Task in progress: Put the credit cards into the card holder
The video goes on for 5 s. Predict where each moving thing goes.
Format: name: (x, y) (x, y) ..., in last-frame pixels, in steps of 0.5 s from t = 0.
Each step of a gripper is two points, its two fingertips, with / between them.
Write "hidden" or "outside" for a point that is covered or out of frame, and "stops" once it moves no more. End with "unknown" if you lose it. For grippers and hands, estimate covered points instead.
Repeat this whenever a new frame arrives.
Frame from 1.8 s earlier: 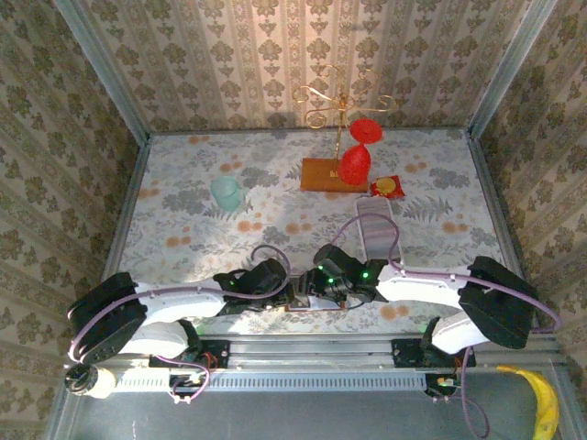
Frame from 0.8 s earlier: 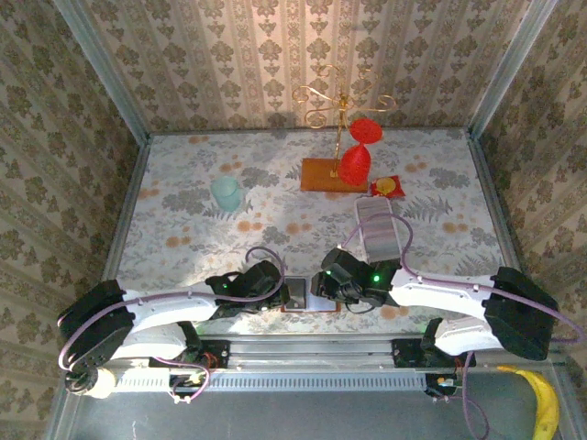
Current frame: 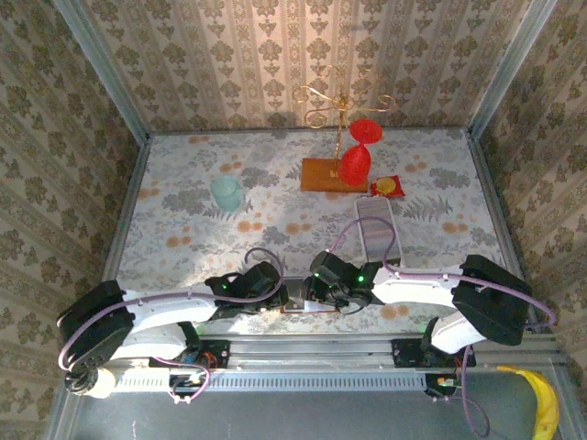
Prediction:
robot's left gripper: (280, 295)/(285, 294) (280, 295)/(285, 294) (278, 294)/(284, 292) (270, 290)/(279, 288) (245, 290)/(253, 286) (251, 290)/(259, 287) (267, 277)/(275, 276) (261, 277)/(269, 277) stops
robot's right gripper: (307, 293)/(322, 296) (297, 291)/(312, 295) (294, 289)/(314, 293) (287, 287)/(306, 291) (267, 293)/(286, 296) (291, 253)/(310, 245) (368, 259)/(370, 228) (380, 266)/(374, 235) (380, 266)/(373, 242) (382, 261)/(379, 253) (382, 263)/(382, 262)

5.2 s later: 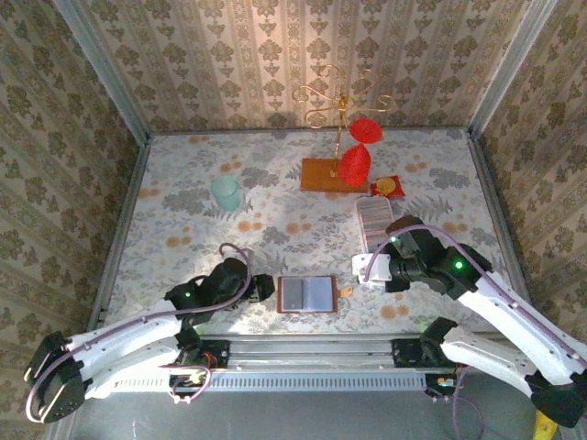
black credit card: hidden (346, 276) (336, 284) (326, 286) (316, 286) (313, 288) (313, 291) (313, 294) stops
robot's left gripper: (259, 283)/(272, 281) (273, 282)/(297, 282) (275, 290)/(295, 291) (279, 295)/(294, 296) (284, 294)/(295, 295) stops
robot's right gripper: (372, 267)/(372, 267) (347, 270)/(347, 270) (340, 279)/(340, 279) (328, 281)/(328, 281) (319, 282)/(319, 282) (318, 282)/(318, 282) (317, 288)/(317, 288) (316, 291)/(316, 291) stops

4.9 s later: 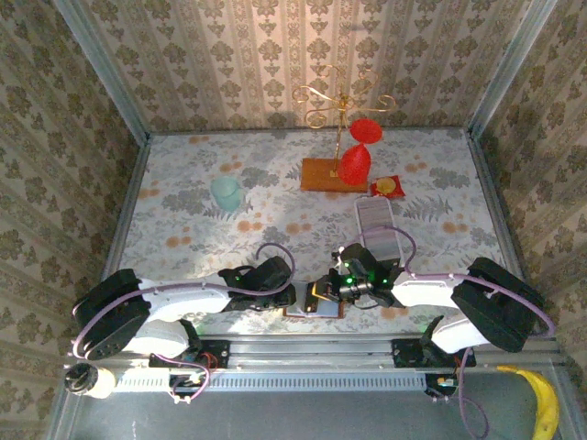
black credit card: (312, 297) (313, 298) (314, 299) (312, 299) (309, 299) (308, 299) (302, 299) stops
robot's right gripper: (314, 293)/(314, 293) (312, 294)/(314, 295) (313, 295)/(326, 299) (317, 300)/(321, 301) (310, 300)/(318, 301) (322, 299)/(322, 299) (313, 302)/(313, 302) (309, 301)/(310, 301) (309, 295)/(315, 296) (320, 303)/(330, 305) (316, 302)/(326, 304)

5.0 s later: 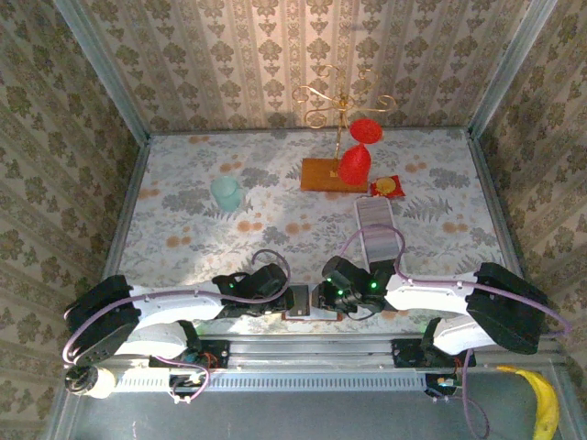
robot's left gripper: (282, 300)/(291, 299) (282, 301)/(291, 299) (282, 301)/(291, 299) (281, 301)/(289, 300) (279, 302)/(289, 300) (264, 303)/(279, 300) (254, 302)/(271, 298) (262, 289)/(281, 287) stops
robot's right gripper: (315, 302)/(326, 304) (313, 300)/(319, 301) (317, 303)/(323, 304) (321, 300)/(321, 300) (318, 297)/(318, 297) (288, 299)/(295, 300) (297, 269)/(307, 269) (355, 260)/(364, 234) (384, 272)/(382, 243) (382, 265)/(378, 241) (382, 262)/(380, 252)

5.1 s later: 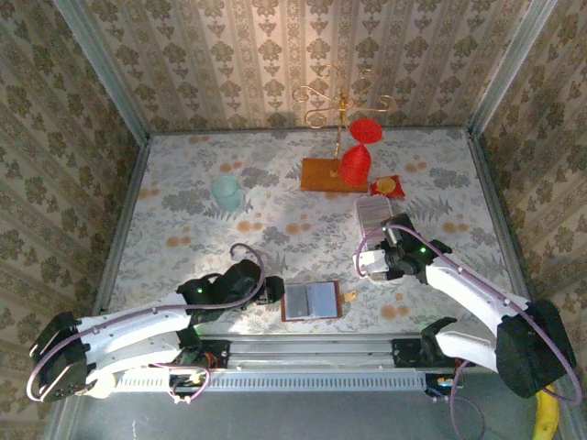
black credit card: hidden hidden hidden hidden (365, 257) (355, 267) (343, 279) (333, 289) (329, 290) (326, 289) (325, 284)
robot's left gripper: (263, 286)/(281, 284) (264, 292)/(282, 290) (268, 294)/(286, 293) (270, 294)/(291, 294) (272, 297)/(294, 299) (275, 299)/(297, 300) (277, 300)/(296, 300) (278, 301)/(292, 300) (290, 299)/(299, 298) stops
robot's right gripper: (381, 260)/(380, 254) (383, 261)/(383, 258) (385, 261)/(385, 261) (384, 266)/(384, 266) (373, 253)/(373, 253) (349, 282)/(349, 282) (344, 283)/(344, 283) (339, 286)/(339, 286) (333, 290)/(333, 290) (337, 289)/(337, 289) (332, 282)/(332, 282)

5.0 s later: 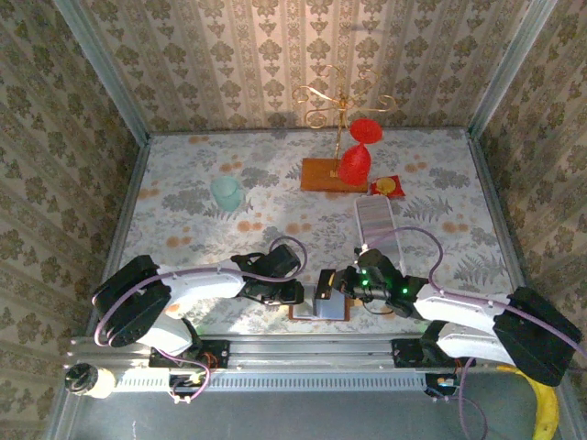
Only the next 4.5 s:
black credit card: (325, 284) (322, 286) (324, 292) (320, 295) (317, 298) (313, 301) (307, 301) (300, 301) (295, 302) (294, 300)
robot's left gripper: (291, 299)/(300, 298) (291, 299)/(300, 299) (292, 299)/(301, 298) (292, 300)/(301, 299) (292, 300)/(301, 299) (291, 300)/(302, 299) (292, 299)/(302, 297) (286, 300)/(295, 299) (282, 300)/(290, 298) (283, 297)/(286, 297)
robot's right gripper: (332, 282)/(332, 282) (328, 282)/(328, 282) (331, 290)/(331, 290) (330, 297)/(330, 297) (328, 299)/(328, 299) (321, 298)/(322, 298) (313, 298)/(315, 299) (308, 299)/(309, 300) (303, 300)/(304, 300) (301, 297)/(304, 298)

